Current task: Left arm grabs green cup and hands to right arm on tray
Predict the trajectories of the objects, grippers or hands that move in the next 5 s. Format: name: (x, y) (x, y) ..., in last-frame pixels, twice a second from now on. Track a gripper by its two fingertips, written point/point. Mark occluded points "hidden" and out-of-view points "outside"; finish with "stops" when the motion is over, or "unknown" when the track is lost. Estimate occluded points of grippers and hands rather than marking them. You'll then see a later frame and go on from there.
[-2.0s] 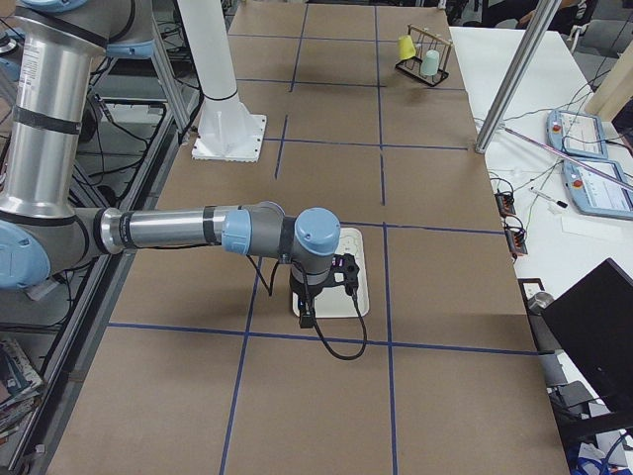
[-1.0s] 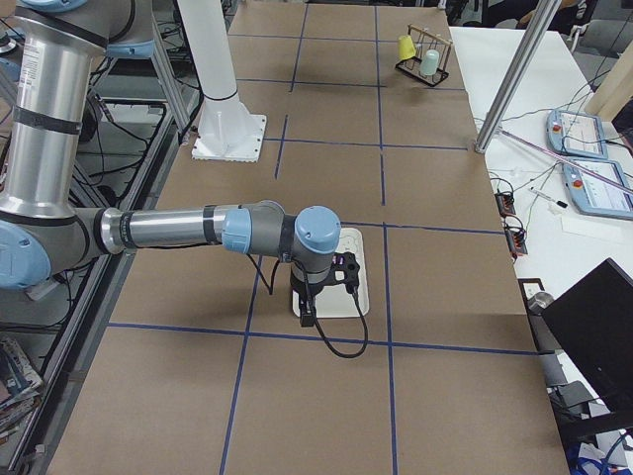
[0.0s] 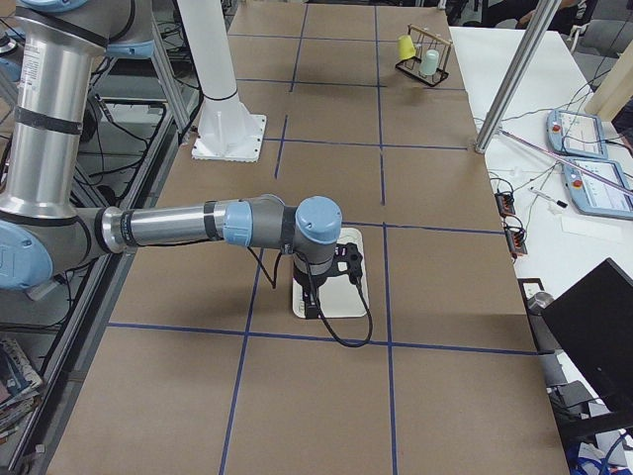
pale green cup: (429, 63) (429, 63) (429, 63) (429, 63) (429, 63) (429, 63) (428, 63) (428, 62) (428, 61) (426, 40) (403, 50)
robot's left gripper: outside/(356, 3) (385, 9)/(386, 16) (411, 27)/(413, 38) (429, 42)/(432, 54) (435, 49)/(438, 63) (434, 51)/(437, 64) (432, 52)/(435, 65) (429, 54)/(432, 66) (428, 57)/(431, 65) (429, 33)/(432, 40) (407, 40)/(412, 45)
robot's right gripper: (305, 281)/(309, 314) (309, 279)/(314, 312) (309, 279)/(314, 312) (309, 279)/(314, 312) (308, 279)/(314, 311) (308, 279)/(313, 312) (307, 279)/(313, 312) (307, 279)/(313, 312) (307, 279)/(313, 311) (311, 272)/(317, 304) (335, 236)/(341, 264)

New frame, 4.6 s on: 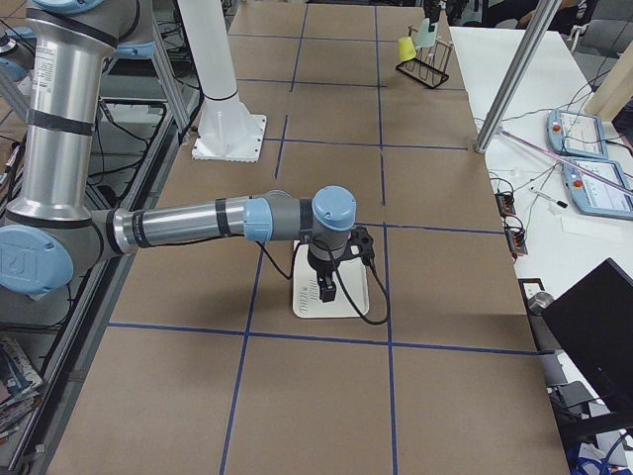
pale green cup: (425, 34) (395, 56) (366, 74) (340, 81) (320, 74) (310, 67) (306, 61) hidden hidden hidden hidden
robot's left gripper: (426, 29)/(430, 36) (397, 47)/(403, 52) (361, 77)/(368, 77) (340, 83)/(347, 78) (323, 79)/(330, 68) (307, 73)/(315, 58) (307, 70)/(315, 55) (304, 71)/(313, 55) (304, 71)/(313, 54) (306, 71)/(317, 49) (317, 65)/(328, 40)
robot's right gripper: (315, 266)/(323, 297) (339, 225)/(344, 253) (348, 177)/(349, 203) (343, 130)/(340, 158) (328, 86)/(325, 115) (323, 53)/(318, 82) (319, 45)/(314, 74) (317, 41)/(312, 69) (314, 47)/(311, 61) (312, 54)/(312, 55) (312, 56)/(312, 57)

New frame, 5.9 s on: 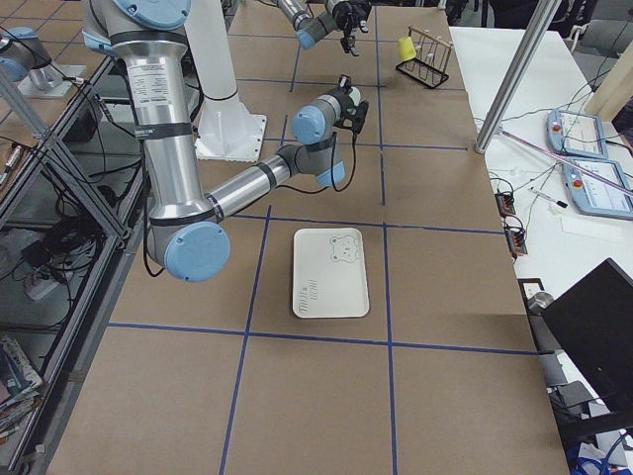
pale green cup: (352, 97) (368, 152) (364, 192) (355, 228) (342, 246) (336, 258) (333, 267) (332, 267) (330, 266) hidden hidden
robot's left gripper: (357, 57)/(366, 36) (364, 65)/(374, 58) (368, 49)/(373, 53) (356, 33)/(358, 41) (353, 30)/(354, 38) (353, 29)/(354, 37) (353, 29)/(354, 37) (353, 29)/(354, 37) (353, 26)/(354, 34) (347, 13)/(344, 23) outside/(340, 4)
robot's right gripper: (350, 92)/(350, 93) (373, 142)/(372, 143) (375, 184)/(375, 185) (353, 221)/(353, 222) (337, 240)/(337, 240) (332, 253)/(332, 254) (330, 257)/(330, 258) (330, 247)/(332, 259) (334, 221)/(336, 246) (331, 254)/(332, 285) (317, 282)/(320, 316)

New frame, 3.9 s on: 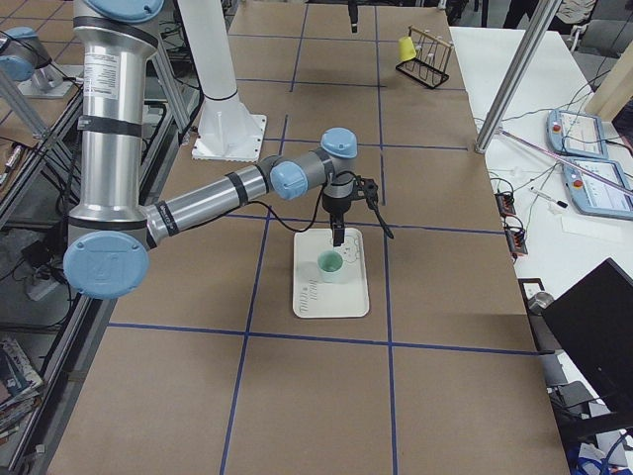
robot's left gripper: (353, 27)/(354, 35) (348, 17)/(346, 26) outside/(340, 7) outside outside outside outside outside outside/(339, 3) stops
robot's right gripper: (333, 224)/(336, 247) (332, 243)/(333, 273) (318, 282)/(321, 315) (316, 284)/(319, 318) (315, 287)/(318, 321) (316, 289)/(319, 323) (312, 290)/(314, 323) (310, 290)/(312, 324) (312, 286)/(314, 319) (313, 284)/(317, 317) (315, 280)/(320, 313)

